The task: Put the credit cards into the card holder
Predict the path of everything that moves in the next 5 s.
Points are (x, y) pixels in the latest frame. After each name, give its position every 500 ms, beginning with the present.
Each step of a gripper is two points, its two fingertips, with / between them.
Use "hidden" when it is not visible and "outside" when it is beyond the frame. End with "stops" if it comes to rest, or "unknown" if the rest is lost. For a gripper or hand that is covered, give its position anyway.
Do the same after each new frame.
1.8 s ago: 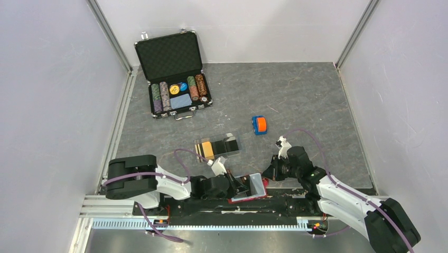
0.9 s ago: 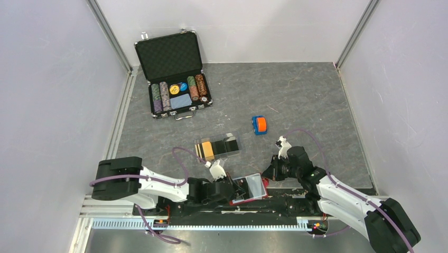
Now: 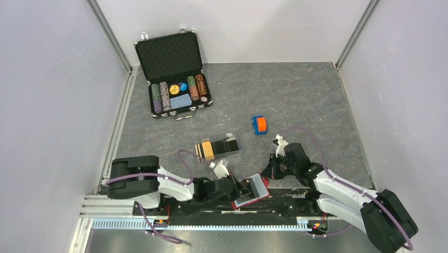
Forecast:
red card holder: (249, 191) (250, 191) (251, 192) (250, 192) (242, 189) (242, 189) (242, 188) (244, 184) (246, 179) stops
black credit card: (249, 189) (251, 189) (255, 188) (256, 189) (251, 188) (251, 187) (251, 187) (252, 183) (254, 178) stops
robot's left gripper: (251, 191)/(251, 191) (253, 194)/(260, 190) (256, 193)/(266, 191) (258, 192)/(273, 192) (243, 191)/(262, 195) (231, 186)/(249, 189) (212, 191)/(228, 188) (227, 190)/(235, 188) (237, 181)/(242, 179) (236, 173)/(246, 170) (235, 179)/(243, 177)
robot's right gripper: (261, 174)/(261, 174) (262, 174)/(262, 174) (262, 174)/(262, 174) (263, 173)/(263, 173) (258, 173)/(268, 171) (255, 178)/(263, 176) (253, 182)/(259, 180) (257, 180)/(257, 180) (255, 169)/(255, 169) (257, 164)/(269, 163) (261, 167)/(269, 165)

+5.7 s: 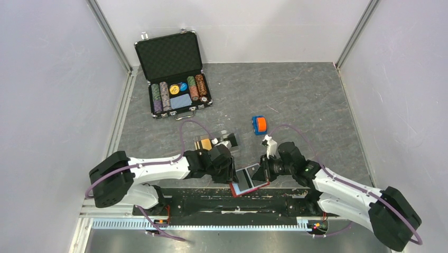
robot's left gripper: (230, 182)/(238, 181) (237, 184)/(244, 183) (232, 184)/(241, 183) (236, 185)/(241, 185) (239, 180)/(243, 180) (239, 180)/(239, 180) (244, 179)/(252, 180) (252, 179)/(266, 179) (244, 161)/(261, 161) (231, 148)/(245, 141) (204, 137)/(209, 133)
robot's right gripper: (252, 178)/(252, 178) (253, 181)/(253, 181) (250, 183)/(250, 183) (249, 184)/(249, 184) (249, 185)/(249, 185) (248, 176)/(248, 176) (253, 167)/(253, 167) (259, 160)/(259, 160) (257, 156)/(261, 155) (248, 146)/(253, 145) (217, 136)/(222, 135)

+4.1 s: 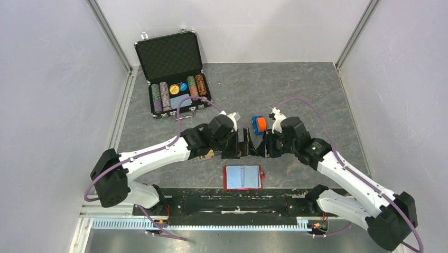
robot's left gripper: (241, 157)/(258, 155) (222, 141)/(234, 132) (202, 139)/(205, 137) (199, 149)/(201, 149) (199, 153)/(199, 153) (201, 153)/(201, 153) (200, 154)/(200, 154) (200, 153)/(200, 153) (196, 139)/(210, 138) (196, 144)/(205, 143) (194, 147)/(198, 146)
robot's right gripper: (255, 152)/(259, 152) (240, 140)/(246, 139) (212, 141)/(218, 140) (211, 149)/(219, 148) (207, 151)/(213, 150) (208, 151)/(209, 151) (209, 151)/(212, 150) (211, 149)/(211, 149) (209, 150)/(210, 150) stops

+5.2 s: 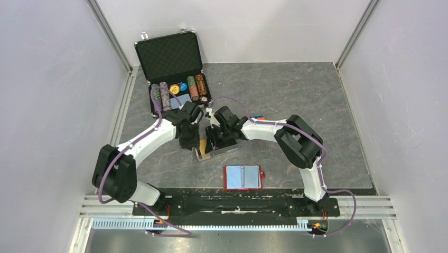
gold credit card with black stripe: (204, 146) (203, 146) (203, 145) (204, 144) (212, 140) (221, 136) (223, 140) (226, 141) (228, 144) (229, 144) (230, 141)
gold credit card with black stripe: (204, 146) (203, 146) (203, 145) (204, 144) (212, 140) (221, 136) (222, 140) (224, 141) (226, 144) stops
robot's left gripper: (192, 149)/(198, 148) (194, 153)/(194, 153) (194, 154)/(194, 154) (193, 153)/(196, 153) (194, 142)/(207, 139) (208, 144)/(217, 139) (218, 142)/(221, 139) (221, 142)/(221, 142) (224, 144)/(224, 144) (220, 150)/(224, 146) (222, 149)/(223, 147)
robot's right gripper: (207, 152)/(209, 151) (207, 151)/(207, 151) (208, 150)/(209, 150) (207, 148)/(207, 148) (216, 144)/(216, 144) (227, 140)/(227, 140) (228, 144)/(228, 144) (231, 147)/(231, 147) (228, 146)/(231, 146) (230, 144)/(230, 144) (231, 142)/(231, 142)

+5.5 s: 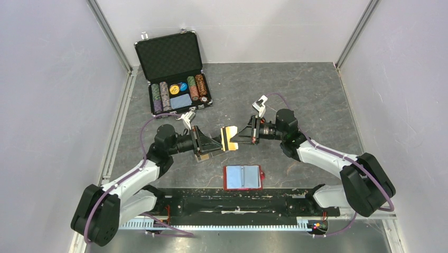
gold credit card with black stripe: (230, 138) (230, 138) (231, 138) (231, 142) (233, 146) (238, 151) (245, 156) (247, 159) (248, 165) (248, 171) (249, 177)
gold credit card with black stripe: (228, 138) (228, 138) (228, 138) (226, 139) (223, 141) (212, 145) (210, 142) (210, 145) (207, 146) (205, 147) (203, 147)
robot's left gripper: (222, 147)/(222, 146) (223, 147)/(224, 145) (229, 145)/(229, 145) (227, 145)/(227, 145) (220, 146)/(220, 146) (212, 152)/(212, 152) (209, 146)/(209, 146) (201, 151)/(211, 148) (203, 152)/(211, 149) (221, 177)/(223, 176) (224, 179)/(224, 179)
robot's right gripper: (231, 139)/(231, 139) (231, 139)/(231, 139) (232, 140)/(232, 140) (231, 141)/(232, 142) (233, 146)/(233, 146) (239, 149)/(239, 149) (245, 155)/(245, 155) (248, 158)/(248, 158) (251, 164)/(251, 164) (252, 173)/(252, 173) (247, 177)/(247, 177)

